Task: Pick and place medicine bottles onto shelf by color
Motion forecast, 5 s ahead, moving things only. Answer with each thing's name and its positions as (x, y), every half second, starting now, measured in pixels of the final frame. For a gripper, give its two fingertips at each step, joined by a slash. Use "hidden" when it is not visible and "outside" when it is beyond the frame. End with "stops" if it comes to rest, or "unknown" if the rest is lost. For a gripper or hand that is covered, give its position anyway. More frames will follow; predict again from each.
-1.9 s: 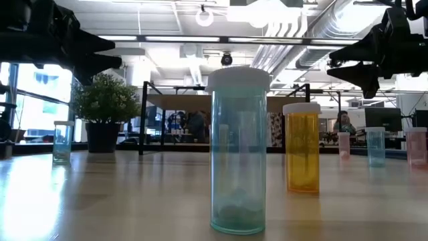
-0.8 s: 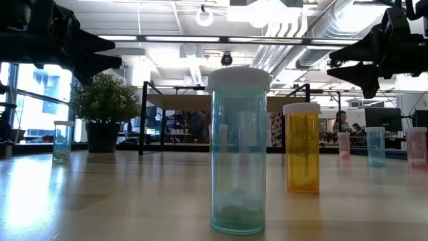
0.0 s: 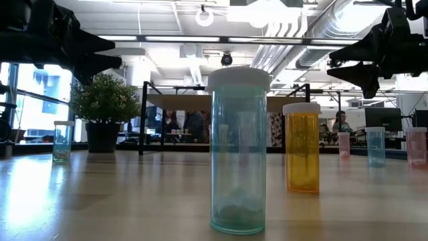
robot's right gripper: (328, 60)/(326, 74) (328, 59)/(326, 73) (328, 52)/(325, 68) (334, 7)/(329, 28) outside/(314, 18) (299, 34)/(306, 51) (278, 58)/(288, 72) (261, 98)/(272, 107) (250, 124)/(262, 129) (244, 136)/(257, 139) (237, 135)/(250, 138)

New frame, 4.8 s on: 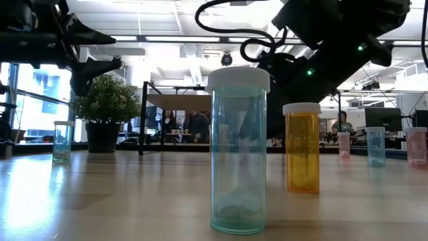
pink medicine bottle: (245, 143) (245, 143) (245, 143) (245, 143) (245, 100) (253, 53) (265, 45) (267, 65) hidden hidden hidden
robot's right gripper: (241, 137)/(254, 140) (237, 136)/(249, 139) (240, 137)/(246, 139) (239, 133)/(245, 136) (239, 87)/(245, 92) (250, 45)/(255, 50) (262, 40)/(266, 43) (265, 64)/(269, 65) (256, 83)/(260, 85) (258, 91)/(263, 92) (260, 94)/(266, 94)

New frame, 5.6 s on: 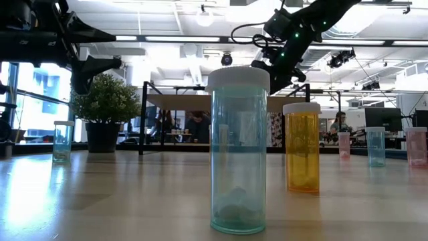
robot's left gripper: (122, 62)/(117, 42) (122, 62)/(117, 42) (122, 62)/(117, 42) (114, 49)/(107, 28) (86, 51)/(72, 28) (76, 73)/(60, 49) (93, 7)/outside (83, 57)/(76, 38) (59, 81)/(58, 62) (39, 119)/(43, 113) (51, 131)/(63, 130)
robot's right gripper: (260, 94)/(267, 95) (258, 94)/(269, 95) (253, 78)/(265, 80) (248, 46)/(259, 50) (242, 39)/(255, 45) (250, 16)/(262, 25) (264, 13)/(275, 21) (269, 16)/(280, 22) stops

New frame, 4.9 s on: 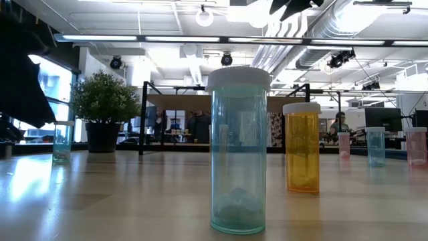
blue medicine bottle: (63, 142) (63, 142) (63, 142) (63, 142) (76, 131) (109, 103) (141, 74) (163, 59) (171, 61) (178, 64) (181, 73)
robot's left gripper: (47, 129)/(58, 127) (63, 136)/(78, 136) (66, 140)/(81, 141) (70, 140)/(79, 141) (70, 139)/(77, 139) (87, 112)/(93, 108) (145, 67)/(149, 60) (176, 46)/(179, 41) (180, 34)/(183, 32) (180, 53)/(183, 52) (183, 77)/(186, 77)
robot's right gripper: (269, 16)/(279, 22) (269, 16)/(279, 22) (270, 17)/(280, 22) (271, 17)/(281, 23) (271, 17)/(281, 23) (271, 17)/(281, 23) (270, 17)/(281, 23) (270, 16)/(282, 24) (269, 16)/(282, 24) (270, 20)/(283, 27) (272, 25)/(285, 31)

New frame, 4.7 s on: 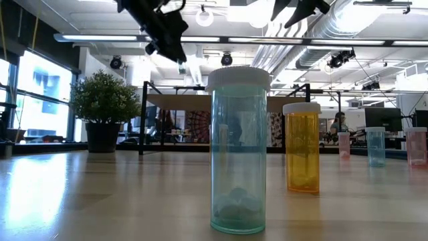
blue medicine bottle: (181, 65) (180, 79) (180, 88) stops
robot's left gripper: (181, 62)/(184, 61) (179, 85)/(183, 85) (178, 88)/(182, 88) (179, 90)/(183, 90) (178, 91)/(184, 91) (176, 90)/(186, 90) (174, 67)/(184, 64) (169, 36)/(175, 26) (162, 29)/(165, 14) (161, 23)/(163, 5) (164, 19)/(166, 0)
robot's right gripper: (271, 22)/(284, 29) (273, 26)/(286, 31) (273, 26)/(286, 32) (273, 26)/(286, 31) (273, 26)/(286, 31) (273, 26)/(286, 31) (271, 25)/(283, 32) (264, 28)/(275, 41) (253, 28)/(261, 48) (264, 58)/(271, 79) (245, 80)/(250, 92)

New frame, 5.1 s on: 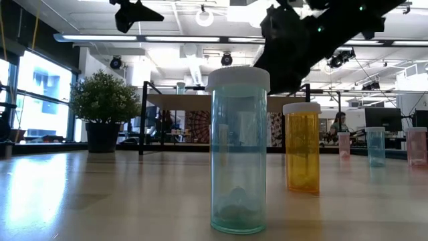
orange medicine bottle: (223, 145) (223, 145) (223, 145) (223, 145) (223, 145) (223, 145) (204, 125) (182, 78) (197, 66) (207, 68) (213, 78)
robot's left gripper: (164, 19)/(166, 0) (163, 19)/(166, 1) (163, 20)/(166, 2) (163, 20)/(166, 4) (163, 20)/(166, 4) (163, 20)/(166, 4) (163, 21)/(166, 5) (163, 24)/(166, 10) (163, 20)/(166, 7) (161, 23)/(166, 10) (161, 24)/(166, 11)
robot's right gripper: (240, 87)/(245, 97) (221, 122)/(228, 128) (215, 131)/(223, 135) (209, 130)/(216, 135) (211, 138)/(216, 140) (212, 138)/(215, 139) (198, 113)/(201, 116) (179, 70)/(183, 74) (194, 61)/(199, 63) (210, 59)/(213, 61) (209, 76)/(212, 77)

